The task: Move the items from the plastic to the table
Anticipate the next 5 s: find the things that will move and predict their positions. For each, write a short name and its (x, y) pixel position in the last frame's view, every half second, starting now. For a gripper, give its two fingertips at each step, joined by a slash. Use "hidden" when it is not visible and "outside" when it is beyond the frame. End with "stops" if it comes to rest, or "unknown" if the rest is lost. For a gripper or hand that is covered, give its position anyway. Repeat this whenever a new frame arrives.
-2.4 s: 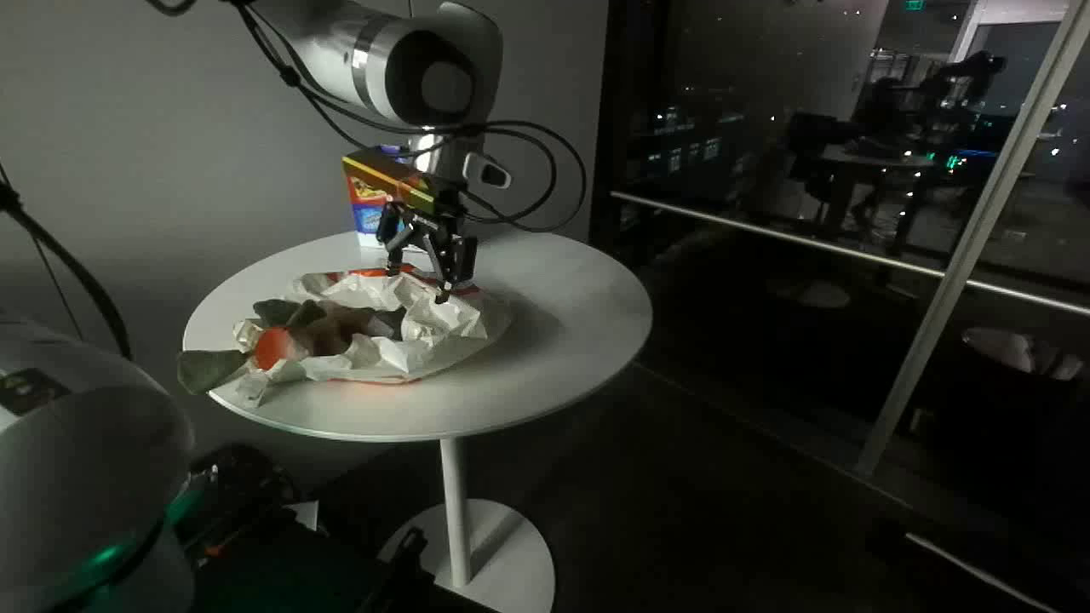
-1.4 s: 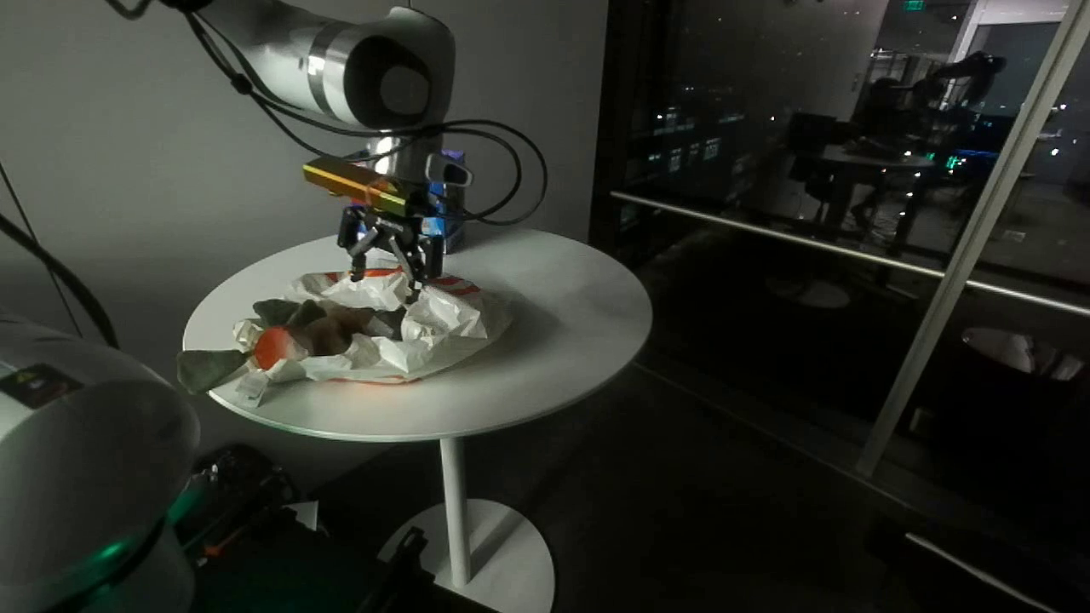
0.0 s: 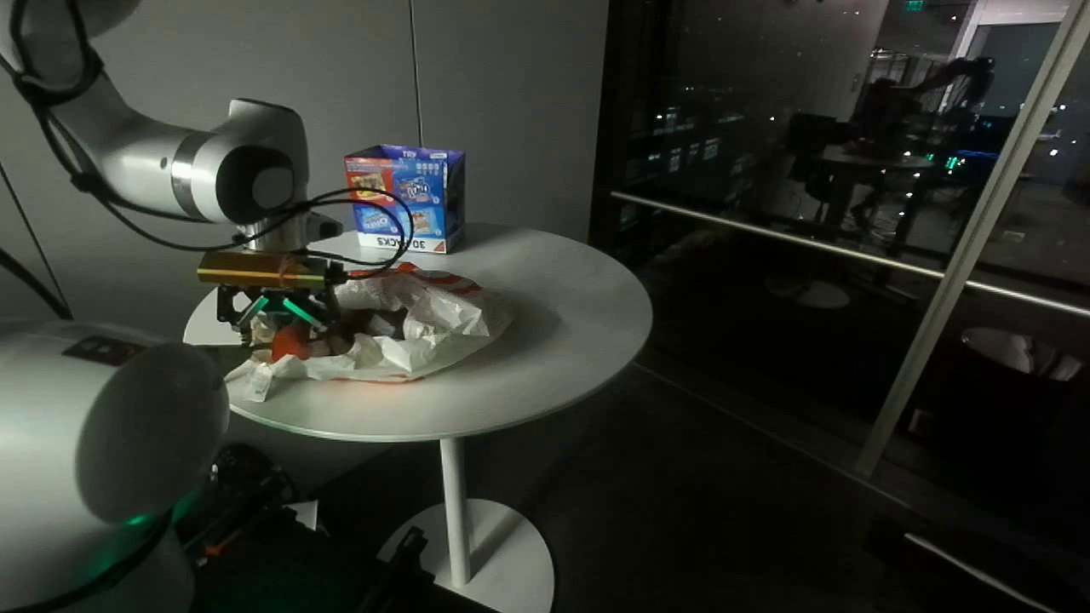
orange plush vegetable with green leaves: (278, 344) (293, 342) (308, 332) (303, 296) (287, 235) (276, 209) (294, 250) (307, 277) stops
brown plush animal: (337, 327) (349, 325) (357, 324) stops
dark grey block: (387, 324) (395, 320) (403, 319) stops
gripper: (312, 346)/(249, 345) (328, 355)/(293, 361) (318, 347)/(315, 347) (314, 297)/(311, 298) (275, 222)/(275, 222) (279, 191)/(277, 192) (317, 227)/(304, 236) (326, 241)/(290, 255) (381, 254)/(340, 267) (393, 316)/(353, 312) (386, 343)/(350, 331)

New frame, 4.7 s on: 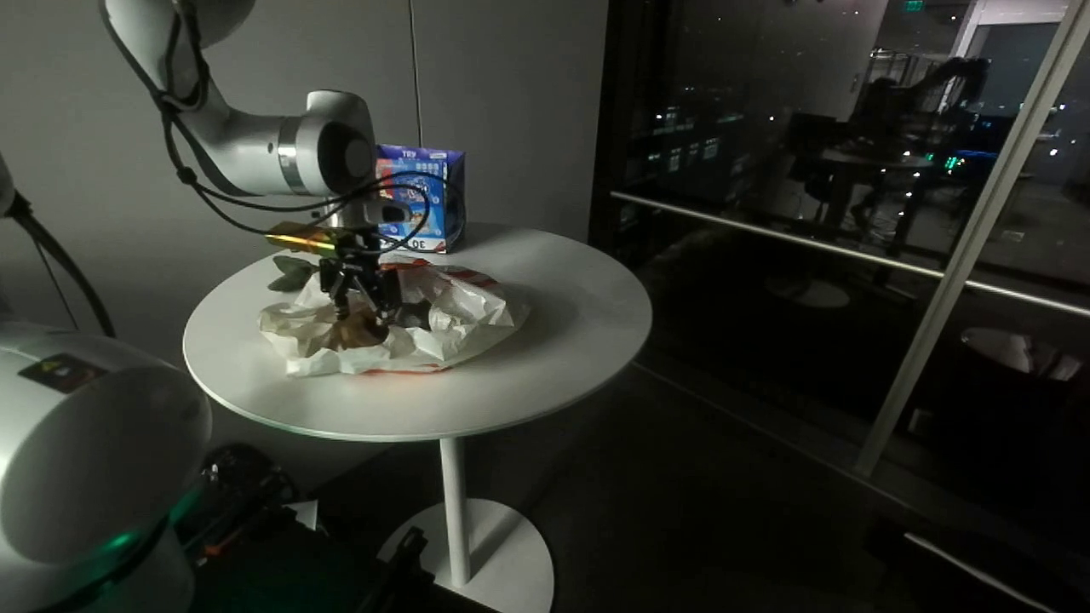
brown plush animal: (361, 325) (365, 322) (363, 317) (326, 293) (299, 267) (296, 234) (297, 208) (326, 223) (336, 252) (347, 254) (347, 254)
gripper: (385, 330)/(346, 320) (385, 343)/(356, 333) (375, 334)/(367, 331) (351, 307)/(344, 306) (278, 280)/(269, 281) (274, 244)/(266, 247) (289, 214)/(283, 218) (322, 233)/(315, 238) (327, 234)/(297, 249) (343, 220)/(298, 235) (379, 274)/(332, 273)

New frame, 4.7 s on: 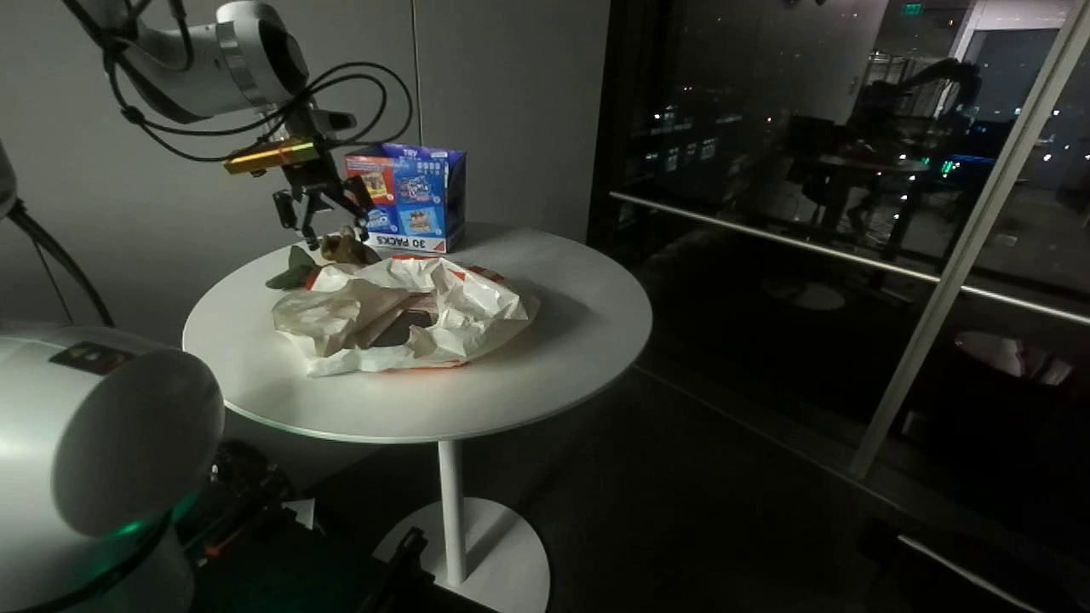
dark grey block: (397, 330) (397, 330) (397, 330) (396, 330) (390, 327) (339, 292) (288, 257) (274, 231) (291, 233) (309, 260) (312, 262)
gripper: (365, 240)/(319, 249) (390, 299)/(344, 292) (408, 326)/(363, 318) (415, 348)/(371, 340) (410, 346)/(382, 342) (370, 332)/(336, 330) (310, 275)/(271, 282) (286, 223)/(254, 236) (314, 226)/(288, 239) (328, 225)/(288, 242) (342, 220)/(297, 234)

